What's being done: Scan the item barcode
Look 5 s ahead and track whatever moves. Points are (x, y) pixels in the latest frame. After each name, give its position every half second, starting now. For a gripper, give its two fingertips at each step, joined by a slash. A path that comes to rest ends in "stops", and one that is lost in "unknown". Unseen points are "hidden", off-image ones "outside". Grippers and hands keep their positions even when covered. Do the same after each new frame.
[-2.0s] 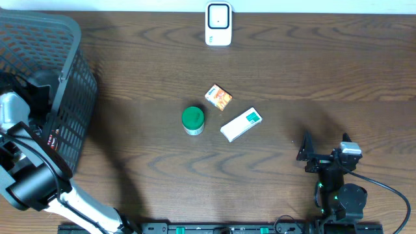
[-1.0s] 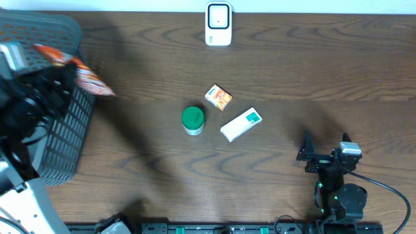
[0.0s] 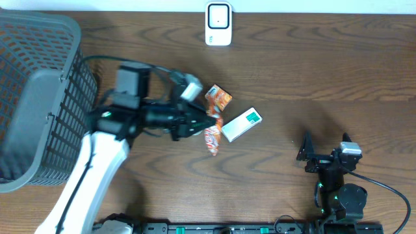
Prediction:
red-orange candy bar: (213, 127) (235, 133) (257, 139) (259, 148) (261, 157) (263, 164) stops
robot's left gripper: (214, 117)/(216, 121) (253, 120)/(253, 125) (261, 132)/(260, 136) (259, 130)/(259, 131) (261, 128)/(261, 129) (266, 122)/(259, 140) (269, 92)/(271, 113) (188, 63)/(219, 74) (95, 94)/(140, 99) (93, 116)/(136, 119) (101, 121)/(141, 124)
robot's right gripper: (308, 130)/(343, 133) (308, 130)/(343, 133) (308, 130)/(343, 133) (308, 130)/(343, 133) (308, 130)/(343, 133) (308, 130)/(343, 133) (308, 130)/(343, 133) (305, 138)/(340, 137) (290, 157)/(322, 154) (270, 147)/(294, 144) (263, 159)/(284, 154)

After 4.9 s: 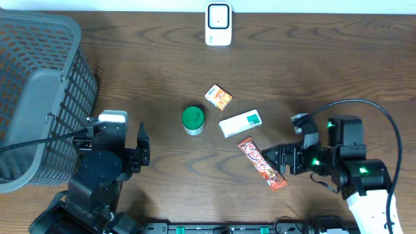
red-orange candy bar: (263, 164) (263, 164) (263, 164) (263, 164) (259, 164) (250, 164) (227, 162) (219, 161) (220, 172) (233, 164) (237, 157)
robot's left gripper: (101, 121)/(141, 124) (101, 123)/(141, 124) (101, 125)/(141, 127) (101, 125)/(141, 127) (101, 126)/(141, 128) (100, 134)/(139, 137) stops
robot's right gripper: (263, 153)/(283, 149) (253, 168)/(281, 163) (254, 175)/(278, 173) (254, 177)/(283, 176) (252, 175)/(269, 176) (258, 175)/(258, 175) (226, 176)/(226, 176) (219, 173)/(219, 173) (221, 181)/(221, 181) (233, 176)/(233, 176) (238, 163)/(240, 168)

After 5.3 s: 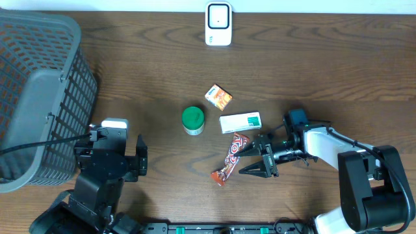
red-orange candy bar: (231, 159) (231, 159) (231, 159) (232, 160) (241, 165) (273, 163) (298, 159) hidden (294, 101) (269, 107) (257, 127)
robot's right gripper: (235, 156)/(240, 170) (235, 149)/(250, 170) (244, 134)/(259, 146) (235, 138)/(243, 143) (239, 142)/(239, 142) (284, 143)/(284, 143) (313, 123)/(313, 123) (300, 81)/(300, 81) (288, 75)/(288, 75) (256, 93)/(256, 93) (229, 111)/(238, 111)

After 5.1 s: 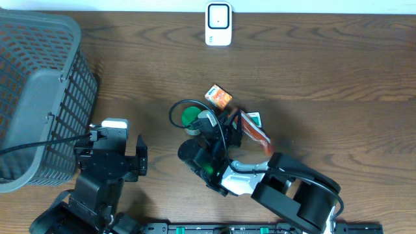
red-orange candy bar: (254, 131) (254, 150) stops
robot's right gripper: (227, 112)/(237, 112) (191, 135)/(217, 133) (185, 140)/(213, 139) (228, 111)/(249, 111) (289, 105)/(314, 109) (327, 90)/(353, 92) (338, 105)/(371, 101) (289, 112)/(314, 115) (264, 126)/(277, 121) (251, 145)/(264, 138) (251, 153)/(260, 148)

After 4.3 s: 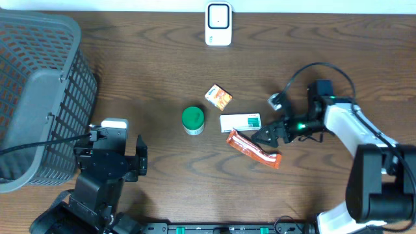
red-orange candy bar: (254, 150) (253, 151) (252, 152) (252, 153) (252, 155) (252, 161) (254, 151) (257, 140) (260, 87) (253, 36) (241, 19)
robot's right gripper: (252, 138)/(265, 130) (250, 149)/(261, 144) (255, 155)/(262, 151) (251, 157)/(257, 154) (254, 157)/(256, 156) (253, 164)/(254, 164) (256, 154)/(256, 154) (257, 154)/(258, 153) (265, 97)/(266, 96) (263, 52)/(264, 51) (243, 18)/(244, 17)

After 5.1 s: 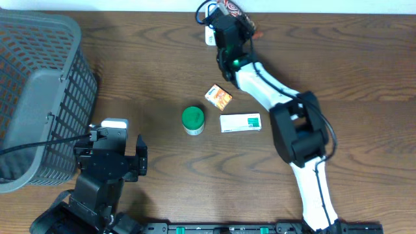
red-orange candy bar: (239, 17) (242, 21) (263, 31) (309, 49) hidden (407, 124) (414, 127) stops
robot's right gripper: (242, 16)/(242, 16) (246, 19)/(246, 18) (244, 25)/(244, 25) (317, 51)/(318, 50) (393, 98)/(394, 98) (396, 122)/outside (384, 64)/(415, 77) (266, 74)/(294, 84) (232, 111)/(253, 133) (239, 114)/(251, 139) (238, 114)/(245, 137)

